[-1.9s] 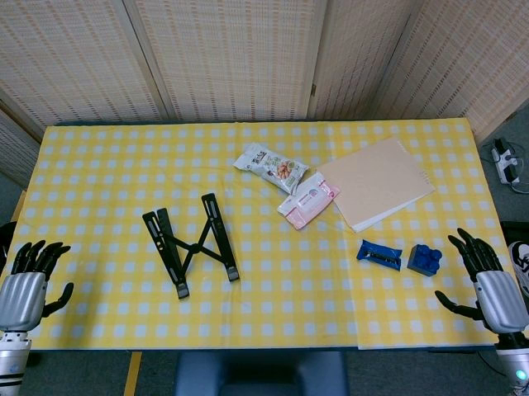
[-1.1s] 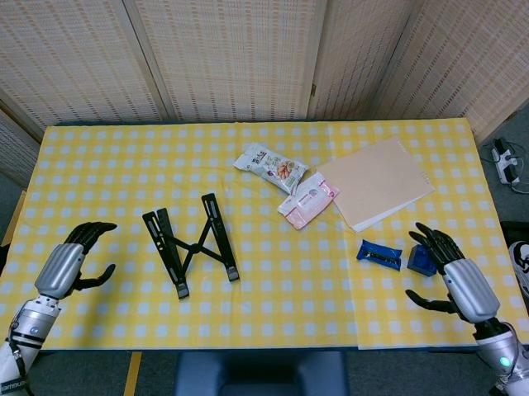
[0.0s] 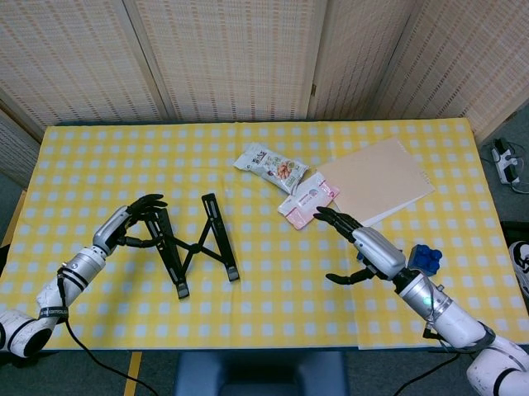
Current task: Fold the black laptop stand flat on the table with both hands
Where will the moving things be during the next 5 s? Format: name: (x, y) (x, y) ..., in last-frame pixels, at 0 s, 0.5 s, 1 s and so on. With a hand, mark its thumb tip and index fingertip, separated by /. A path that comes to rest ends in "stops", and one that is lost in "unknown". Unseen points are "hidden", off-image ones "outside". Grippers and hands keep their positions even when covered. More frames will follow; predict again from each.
left robot hand: (162, 238)/(167, 204) (170, 241)/(181, 223) (174, 251)/(177, 233) (175, 265)/(175, 244) (174, 276)/(174, 254) (168, 281)/(172, 262) (164, 279)/(167, 263) (148, 280)/(155, 247) (143, 289)/(154, 249) (145, 296)/(155, 258) (138, 290)/(145, 254)
right robot hand: (326, 276)/(314, 215) (325, 276)/(314, 217) (295, 273)/(281, 216) (254, 271)/(237, 217) (224, 281)/(205, 225) (237, 304)/(214, 246) (248, 297)/(226, 240) (252, 289)/(230, 232) (258, 278)/(237, 223) (249, 278)/(227, 230) (235, 280)/(214, 243)

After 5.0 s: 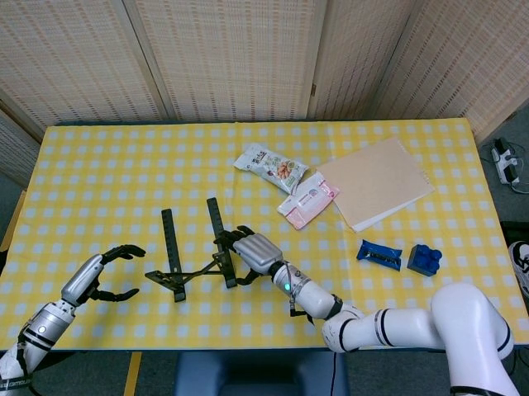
left robot hand: (138, 290)/(145, 254) (145, 290)/(150, 258) (158, 294)/(161, 266) (167, 296)/(169, 274) (171, 291)/(173, 276) (167, 288)/(169, 277) stops
right robot hand: (235, 280)/(214, 243) (233, 285)/(217, 252) (236, 281)/(220, 247) (236, 280)/(220, 246) (236, 281)/(220, 247) (238, 280)/(221, 247) (239, 278)/(223, 248) (237, 281)/(223, 253) stops

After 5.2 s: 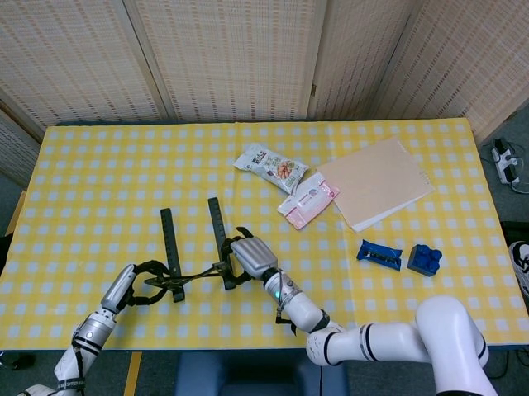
black laptop stand: (194, 257) (195, 251) (198, 247) (201, 245) (201, 245) (201, 245) (203, 246) (214, 251) (231, 260) stops
left robot hand: (166, 288)/(169, 276) (163, 278)/(163, 251) (151, 261)/(148, 224) (136, 247)/(139, 217) (140, 233)/(145, 203) (150, 224)/(157, 188) (161, 227)/(169, 191) (180, 231)/(192, 195) (198, 238)/(213, 203) stops
right robot hand: (229, 278)/(222, 257) (230, 269)/(220, 235) (234, 250)/(222, 204) (248, 244)/(228, 207) (255, 258)/(228, 228) (252, 265)/(226, 240) (254, 263)/(229, 238) (254, 262)/(231, 238) (258, 268)/(235, 241) (262, 269)/(239, 245) (261, 272)/(234, 247)

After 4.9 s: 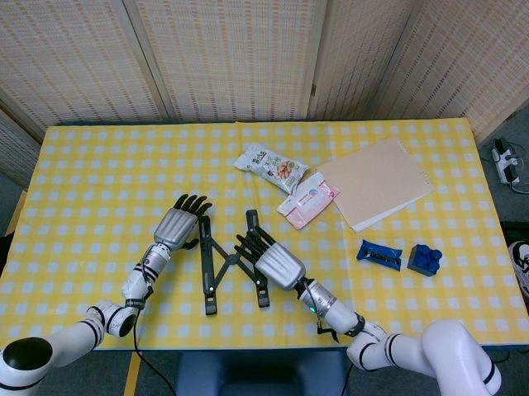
left robot hand: (199, 240)/(212, 205) (201, 242)/(212, 206) (203, 243)/(214, 210) (205, 247)/(217, 214) (204, 256)/(220, 216) (190, 242)/(197, 202) (165, 233)/(166, 191) (160, 233)/(160, 192) stops
right robot hand: (261, 271)/(235, 247) (260, 272)/(232, 248) (255, 273)/(226, 251) (247, 276)/(215, 255) (240, 279)/(205, 258) (241, 280)/(208, 263) (237, 280)/(208, 272) (236, 279)/(203, 271) stops

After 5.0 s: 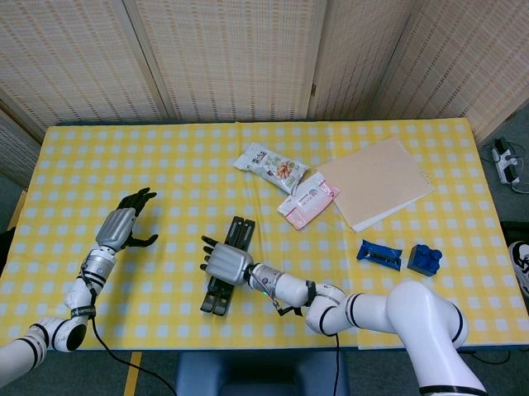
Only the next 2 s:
left robot hand: (157, 235)/(156, 194) (157, 234)/(156, 192) (146, 230)/(142, 187) (117, 235)/(110, 190) (98, 251)/(88, 204)
right robot hand: (235, 276)/(201, 267) (234, 276)/(199, 265) (258, 267)/(223, 242) (330, 258)/(305, 212) (383, 266)/(371, 213)

